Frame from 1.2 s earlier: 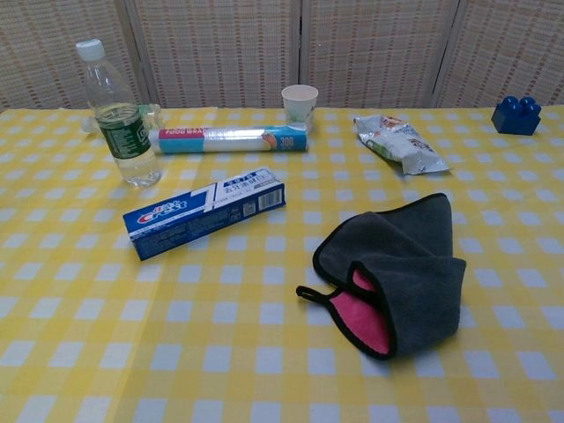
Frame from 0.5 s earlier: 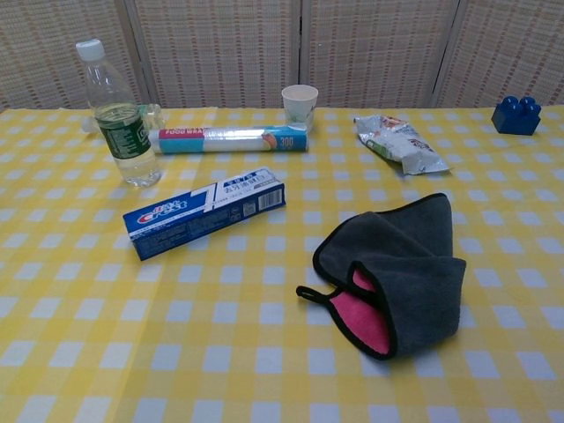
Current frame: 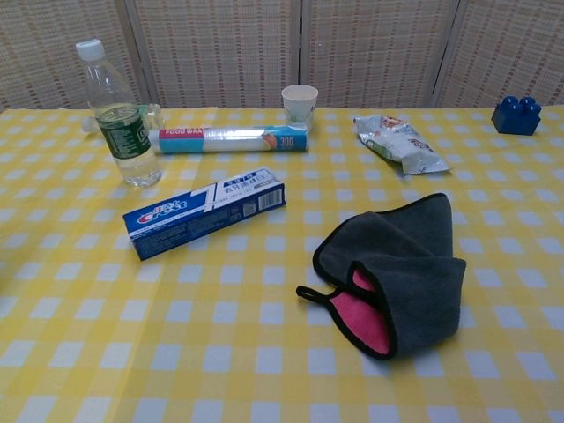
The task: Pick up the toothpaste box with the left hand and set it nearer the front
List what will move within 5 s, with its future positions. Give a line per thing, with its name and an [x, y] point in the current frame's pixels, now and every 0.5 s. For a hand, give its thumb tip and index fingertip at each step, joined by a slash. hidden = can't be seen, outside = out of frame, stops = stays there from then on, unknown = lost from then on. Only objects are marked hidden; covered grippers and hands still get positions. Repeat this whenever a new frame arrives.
blue Crest toothpaste box: [205, 212] [205, 212] [205, 212] [205, 212] [205, 212] [195, 207] [136, 180] [73, 145] [26, 112] [4, 102] [16, 117]
white patterned toothpaste tube: hidden hidden hidden hidden hidden hidden hidden [120, 165] [122, 162] [119, 179] [112, 202]
left robot hand: outside [47, 228]/[86, 138] [113, 242]/[155, 165] [148, 246]/[180, 178] [162, 247]/[185, 184] [154, 239]/[171, 187] [92, 202]/[116, 156] [23, 158]/[51, 103] outside outside outside

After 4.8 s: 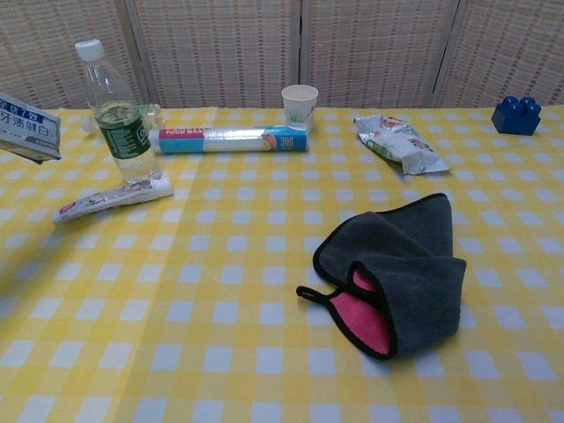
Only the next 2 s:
blue Crest toothpaste box: [0, 105] [40, 134] [123, 186] [145, 259] [151, 269]
left robot hand: outside outside [44, 194]/[97, 128] [63, 240]/[130, 151] [13, 233]/[45, 137]

